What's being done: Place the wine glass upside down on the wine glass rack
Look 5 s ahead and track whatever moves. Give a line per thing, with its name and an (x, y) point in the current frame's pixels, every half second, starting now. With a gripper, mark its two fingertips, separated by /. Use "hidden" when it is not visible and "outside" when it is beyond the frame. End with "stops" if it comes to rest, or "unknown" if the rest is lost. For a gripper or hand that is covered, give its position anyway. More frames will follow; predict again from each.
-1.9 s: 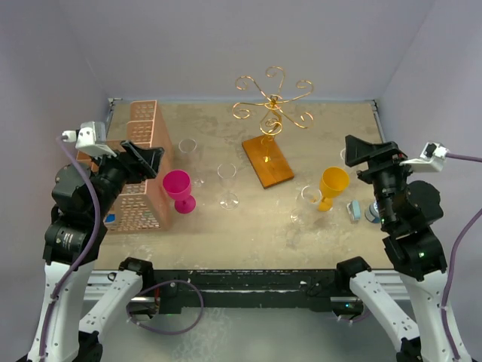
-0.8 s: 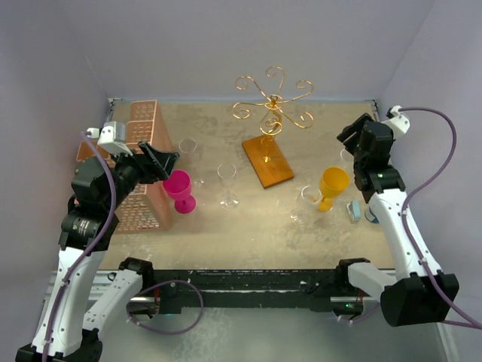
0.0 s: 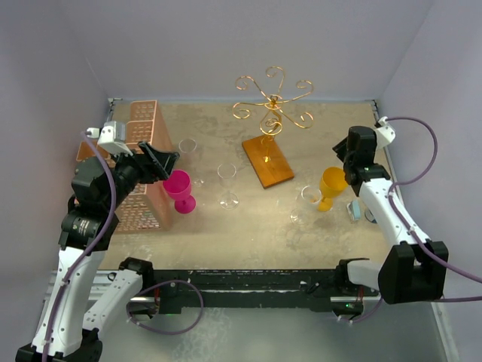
clear wine glass: hidden hidden hidden (363, 128) (376, 118) (371, 109) (347, 118) (342, 117) (336, 117) (325, 109) (302, 125)
robot's left gripper: (158, 155)/(177, 153) (157, 152)/(176, 150) (157, 147)/(176, 146) (180, 129)/(190, 126) (250, 128)/(257, 125) (301, 116)/(311, 109) (304, 108)/(313, 95) (309, 102)/(314, 89) (316, 100)/(318, 94) (306, 82)/(307, 81) (278, 78)/(279, 77)
robot's right gripper: (342, 144)/(350, 151) (344, 147)/(344, 147) (354, 141)/(354, 141) (371, 126)/(371, 126) (398, 119)/(398, 119) (396, 117)/(396, 117) (367, 124)/(367, 124) (362, 125)/(362, 125) (358, 128)/(358, 128) (347, 135)/(355, 128) (330, 136)/(352, 117)

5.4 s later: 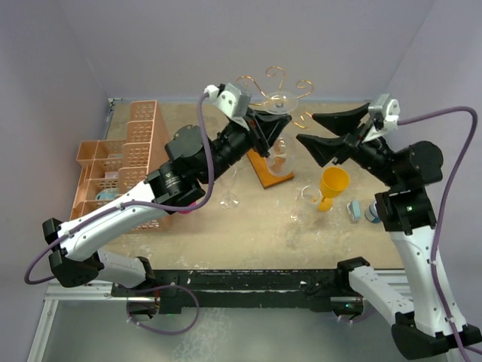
clear wine glass: (281, 140) (284, 147) (286, 152) (285, 153) (285, 153) (284, 156) (288, 155) (293, 148) (286, 156) (284, 161) (284, 163)
robot's left gripper: (288, 113)/(289, 114) (297, 129)/(298, 130) (300, 134)/(301, 135) (300, 137)/(301, 139) (302, 140)/(303, 141) (302, 140)/(304, 144) (295, 134)/(304, 149) (265, 140)/(277, 157) (258, 133)/(271, 131) (266, 127)/(273, 121) (275, 134)/(281, 127)
robot's right gripper: (299, 133)/(313, 115) (287, 149)/(293, 134) (280, 148)/(281, 144) (277, 150)/(278, 146) (275, 150)/(275, 147) (280, 150)/(280, 149) (284, 150)/(284, 149) (290, 135)/(290, 134) (281, 145)/(281, 144) (279, 154)/(279, 154) (279, 156)/(279, 155)

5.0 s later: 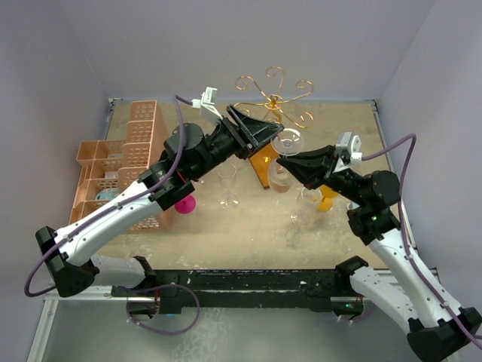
clear wine glass: (284, 163) (280, 161) (272, 160) (262, 156) (256, 143) (248, 131) (242, 123) (235, 119) (238, 126) (239, 131) (242, 131)
robot's left gripper: (276, 133)/(281, 127) (276, 139)/(278, 137) (270, 141)/(270, 140) (252, 140)/(252, 139) (253, 126)/(253, 125) (248, 107)/(248, 106) (241, 102)/(241, 101) (232, 100)/(233, 99) (236, 111)/(236, 111) (238, 115)/(240, 110) (233, 120)/(242, 109)
robot's right gripper: (279, 156)/(279, 155) (273, 155)/(274, 154) (272, 160)/(281, 144) (291, 157)/(305, 141) (306, 148)/(321, 134) (312, 148)/(328, 133) (313, 147)/(329, 133) (310, 148)/(325, 135) (308, 148)/(323, 135) (305, 148)/(320, 136) (305, 142)/(319, 134)

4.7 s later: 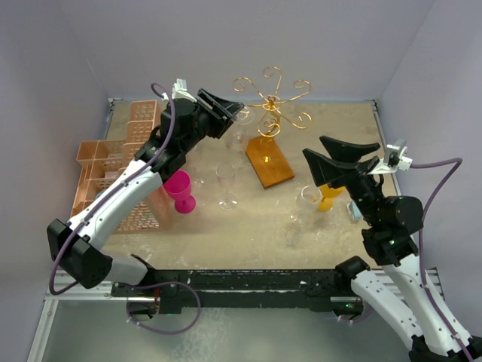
yellow plastic wine glass: (331, 188) (331, 188) (331, 188) (331, 188) (329, 193) (329, 194) (330, 195) (329, 195) (329, 194) (328, 185) (328, 160)
robot's left gripper: (235, 117)/(242, 106) (234, 125)/(242, 116) (228, 128)/(240, 118) (204, 131)/(216, 123) (198, 140)/(211, 133) (198, 140)/(211, 133) (198, 142)/(211, 134) (196, 142)/(210, 134) (192, 141)/(205, 133) (191, 142)/(204, 134) (192, 132)/(204, 125)
robot's right gripper: (305, 147)/(320, 136) (306, 139)/(320, 134) (311, 132)/(324, 136) (325, 142)/(335, 155) (329, 152)/(337, 166) (334, 143)/(342, 157) (331, 155)/(340, 168) (332, 160)/(340, 173) (323, 170)/(331, 179) (325, 171)/(325, 171) (337, 149)/(337, 149)

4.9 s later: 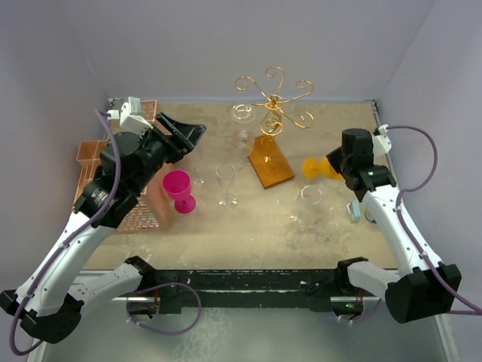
yellow plastic wine glass: (326, 168) (353, 135) (381, 106) (362, 97) (331, 101) (318, 105) (307, 106) (292, 106) (295, 114) (298, 121) (305, 122)
robot's left gripper: (190, 135)/(203, 127) (212, 118)/(222, 111) (260, 106)/(268, 100) (304, 105)/(312, 105) (287, 80)/(293, 76) (290, 75)/(292, 72) (288, 72)/(288, 72) (274, 75)/(275, 75) (290, 98)/(291, 99) (309, 116)/(309, 117) (316, 117)/(316, 119)
robot's right gripper: (333, 155)/(333, 155) (363, 118)/(363, 118) (427, 120)/(427, 120) (378, 115)/(378, 115) (345, 116)/(345, 116) (328, 130)/(328, 130) (319, 135)/(323, 127) (312, 137)/(328, 123) (323, 108)/(338, 92) (320, 94)/(329, 88) (313, 106)/(317, 104)

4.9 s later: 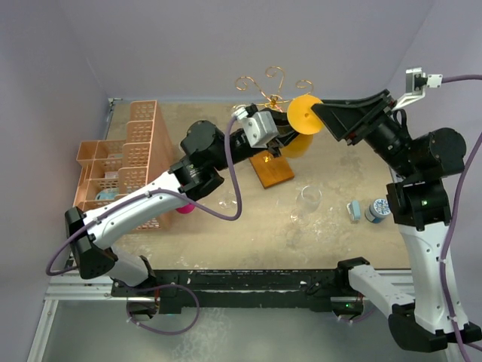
yellow plastic wine glass: (301, 126) (323, 107) (341, 80) (336, 61) (310, 72) (299, 76) (296, 87) (298, 96) (311, 94) (312, 89) (307, 91)
robot's left gripper: (314, 116)/(314, 118) (311, 106)/(320, 124) (279, 103)/(294, 119) (254, 120)/(268, 126) (237, 142)/(251, 145) (235, 141)/(249, 144) (233, 141)/(247, 144) (229, 142)/(243, 144) stops
robot's right gripper: (315, 103)/(320, 100) (323, 100)/(324, 100) (359, 58)/(359, 58) (339, 45)/(339, 45) (306, 57)/(306, 57) (295, 64)/(295, 64) (289, 73)/(289, 73) (294, 81)/(294, 81) (312, 77)/(312, 77) (312, 70)/(312, 70) (304, 72)/(307, 73)

